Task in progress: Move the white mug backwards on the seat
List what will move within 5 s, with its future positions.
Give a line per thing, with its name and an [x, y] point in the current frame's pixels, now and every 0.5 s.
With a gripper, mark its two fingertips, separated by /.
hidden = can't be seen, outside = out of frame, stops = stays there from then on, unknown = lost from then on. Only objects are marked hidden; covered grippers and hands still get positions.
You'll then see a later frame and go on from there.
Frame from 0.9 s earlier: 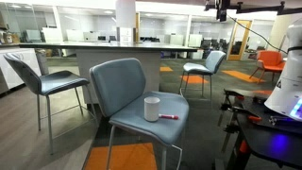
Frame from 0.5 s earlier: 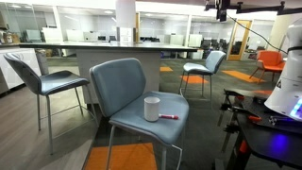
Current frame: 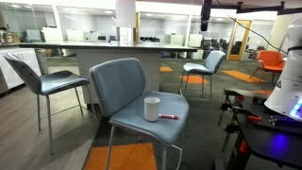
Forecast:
white mug: [152, 109] [152, 109] [152, 109] [152, 109] [152, 109] [151, 109] [148, 105] [145, 101] [143, 97] [141, 100] [141, 100]
gripper: [203, 29]/[204, 31] [181, 58]/[175, 60] [179, 79]/[168, 81] [171, 90]/[158, 90] [164, 98]/[152, 99] [157, 103]/[152, 103] [154, 102]/[153, 102] [152, 97]/[151, 97] [149, 92]/[148, 93] [147, 96]/[145, 96] [147, 96]/[146, 96]

